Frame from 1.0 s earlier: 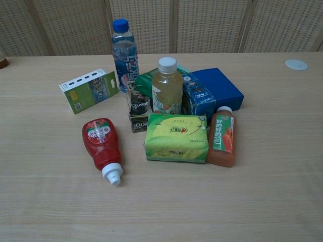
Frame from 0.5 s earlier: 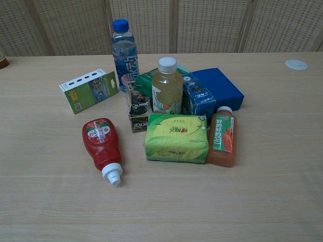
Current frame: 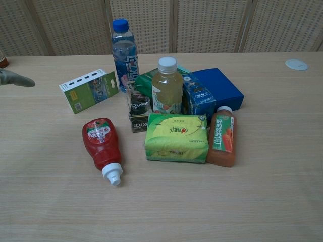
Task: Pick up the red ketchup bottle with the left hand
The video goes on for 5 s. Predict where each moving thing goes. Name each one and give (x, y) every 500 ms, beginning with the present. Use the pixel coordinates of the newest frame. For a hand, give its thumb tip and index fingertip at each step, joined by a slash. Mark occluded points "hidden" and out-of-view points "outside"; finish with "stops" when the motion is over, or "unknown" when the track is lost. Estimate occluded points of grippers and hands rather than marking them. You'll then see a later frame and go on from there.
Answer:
red ketchup bottle: (103, 148) (103, 148) (103, 148) (105, 148) (105, 148) (105, 148) (105, 147) (105, 147) (100, 151) (90, 148) (73, 101)
black and clear snack pack: (139, 107) (139, 107) (139, 107) (139, 107) (136, 110) (133, 114) stops
left robot hand: (0, 144)/(35, 84) (38, 157)/(85, 106) (77, 156)/(118, 112) (97, 160)/(136, 121) (97, 163)/(134, 126) (92, 161)/(127, 125) (85, 164)/(122, 127) (86, 169)/(121, 136) (96, 174)/(124, 146) (93, 167)/(110, 141) (81, 118)/(95, 92)

